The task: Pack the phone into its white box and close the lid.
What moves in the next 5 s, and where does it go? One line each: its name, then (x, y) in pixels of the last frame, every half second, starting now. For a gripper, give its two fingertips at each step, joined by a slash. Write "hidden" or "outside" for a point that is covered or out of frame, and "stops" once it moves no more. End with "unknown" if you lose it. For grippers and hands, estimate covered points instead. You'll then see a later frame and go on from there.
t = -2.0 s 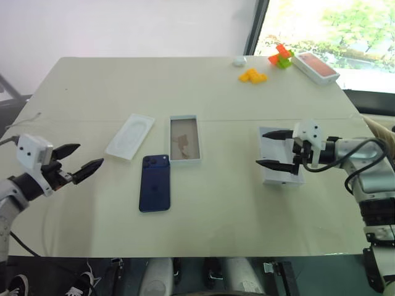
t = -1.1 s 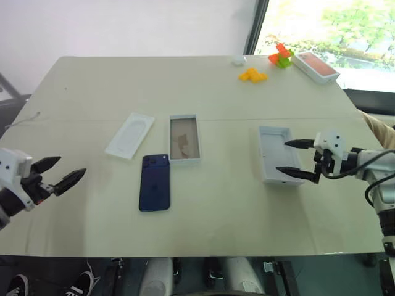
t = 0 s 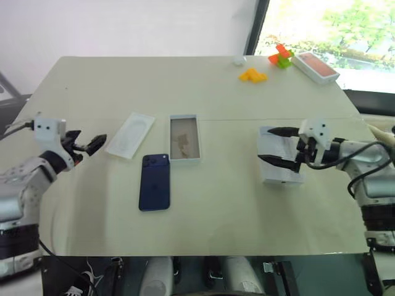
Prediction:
white insert tray: (130, 136) (130, 136) (131, 136) (135, 134) (152, 125) (166, 129) (179, 134) (191, 138) stops
left gripper: (81, 131)/(107, 134) (105, 129)/(127, 129) (118, 130)/(136, 133) (122, 131)/(127, 133) (138, 122)/(142, 124) (152, 126)/(156, 128) (166, 130)/(170, 131) (178, 134)/(183, 135) (172, 131)/(193, 129) (174, 126)/(196, 123) (179, 133)/(189, 134)
right gripper: (267, 131)/(257, 156) (225, 131)/(215, 157) (225, 129)/(214, 154) (226, 127)/(215, 152) (230, 126)/(218, 151) (233, 125)/(221, 149) (237, 123)/(224, 148) (239, 121)/(227, 146) (239, 121)/(226, 146) (238, 120)/(225, 145) (234, 121)/(221, 145)

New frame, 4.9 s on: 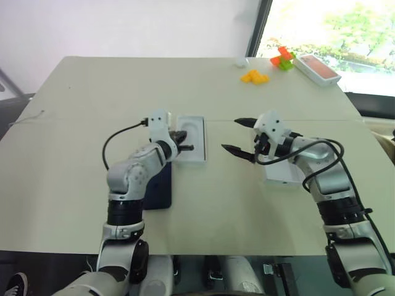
left gripper: (176, 131)/(187, 132) (190, 139)/(199, 142) (167, 128)/(180, 132) (135, 134)/(152, 144) (111, 163)/(128, 172) (125, 180)/(134, 183) (147, 181)/(145, 186) (155, 177)/(148, 185) (156, 176)/(150, 183) (167, 181)/(161, 187) (165, 182)/(161, 187)
right gripper: (234, 121)/(221, 145) (235, 120)/(222, 144) (231, 119)/(219, 145) (217, 125)/(207, 151) (196, 151)/(192, 164) (186, 175)/(186, 178) (175, 179)/(176, 182) (169, 179)/(170, 181) (170, 176)/(171, 179) stops

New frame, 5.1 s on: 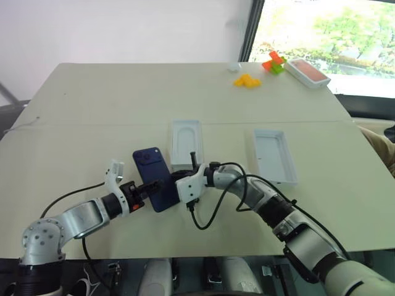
white insert tray: (186, 142) (185, 141) (185, 140) (185, 140) (191, 150) (202, 162) (199, 163) (202, 163) (202, 163) (202, 163) (196, 164)
white phone box base: (186, 144) (185, 143) (185, 142) (185, 142) (191, 151) (202, 163) (199, 164) (202, 165) (202, 165) (202, 165) (196, 165)
dark blue phone: (157, 179) (141, 172) (128, 165) (130, 165) (130, 163) (132, 152) (143, 150) (180, 150) (194, 158) (201, 162) (197, 162)
left gripper: (164, 183)/(160, 187) (148, 176)/(145, 181) (136, 171)/(134, 175) (138, 170)/(136, 175) (139, 168)/(136, 173) (141, 158)/(139, 162) (152, 155)/(150, 160) (187, 154)/(185, 158) (197, 162)/(194, 166) (203, 165)/(199, 169) (207, 157)/(197, 163)
right gripper: (169, 175)/(170, 178) (173, 162)/(172, 173) (178, 150)/(175, 169) (181, 157)/(181, 166) (191, 168)/(190, 176) (200, 181)/(199, 191) (192, 173)/(189, 200) (230, 144)/(225, 170) (238, 143)/(231, 168) (238, 141)/(230, 166) (236, 138)/(228, 164)

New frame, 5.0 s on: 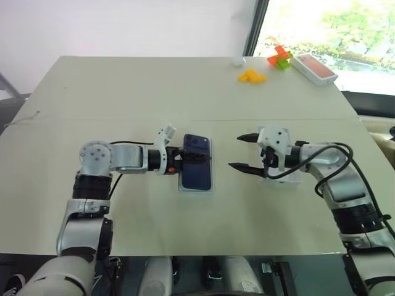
dark blue phone: (197, 162) (196, 163) (196, 165) (196, 165) (196, 165) (196, 165) (196, 165) (196, 165) (191, 166) stops
white box lid with blue phone picture: (280, 156) (280, 156) (280, 156) (280, 156) (280, 156) (280, 156) (280, 156) (279, 155) (255, 143) (220, 125) (210, 123)
left gripper: (207, 157)/(197, 163) (200, 157)/(189, 163) (186, 149)/(183, 152) (178, 147)/(181, 150) (184, 164)/(187, 167) (172, 148)/(180, 151) (151, 135)/(166, 147) (136, 135)/(152, 154) (134, 132)/(150, 152) (130, 129)/(148, 148) (125, 128)/(144, 144)
right gripper: (236, 138)/(228, 164) (232, 138)/(224, 164) (227, 136)/(219, 162) (207, 143)/(204, 150) (199, 162)/(199, 165) (218, 133)/(211, 143) (243, 131)/(231, 146) (259, 145)/(243, 153) (238, 140)/(231, 145) (207, 119)/(210, 124) (201, 111)/(204, 115)

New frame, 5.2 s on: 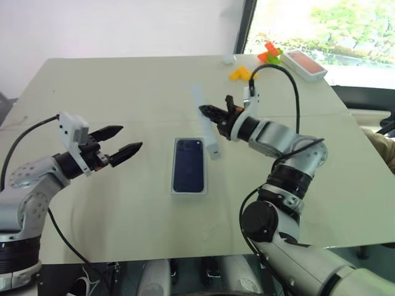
white box lid with blue phone picture: (206, 122) (186, 117) (165, 115) (161, 126) (165, 144) (168, 151) (169, 150) (170, 149) (170, 149) (170, 150) (171, 153)
left gripper: (123, 127)/(143, 143) (121, 126)/(140, 143) (117, 126)/(136, 143) (116, 126)/(134, 143) (118, 127)/(137, 143) (119, 128)/(137, 144) (120, 129)/(139, 145) (122, 129)/(141, 145) (126, 132)/(145, 147) (137, 138)/(155, 149) (148, 141)/(166, 151)
right gripper: (199, 107)/(202, 112) (177, 101)/(181, 106) (153, 97)/(158, 101) (150, 108)/(154, 112) (156, 125)/(160, 130) (160, 132)/(164, 137) (162, 131)/(166, 136) (164, 130)/(167, 135) (165, 128)/(169, 134) (164, 128)/(172, 135) (165, 124)/(175, 133)

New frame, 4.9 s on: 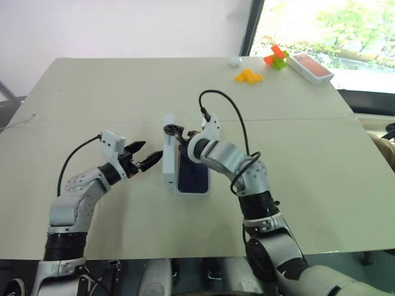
white box lid with blue phone picture: (170, 152) (178, 156) (181, 157) (179, 160) (179, 160) (189, 160) (197, 161) (198, 162) (196, 165) stops
left gripper: (146, 142)/(164, 152) (157, 141)/(174, 150) (167, 146)/(178, 152) (168, 146)/(179, 153) (157, 149)/(167, 156) (163, 157)/(171, 165) (169, 157)/(179, 165) (168, 158)/(178, 167) (164, 165)/(174, 174) (161, 157)/(172, 165) (172, 139)/(184, 147)
right gripper: (164, 128)/(173, 136) (172, 113)/(184, 123) (190, 110)/(197, 118) (200, 110)/(203, 115) (206, 133)/(208, 136) (213, 144)/(214, 147) (223, 152)/(224, 155) (215, 160)/(216, 163) (215, 164)/(215, 167) (216, 154)/(216, 156) (204, 137)/(205, 139)

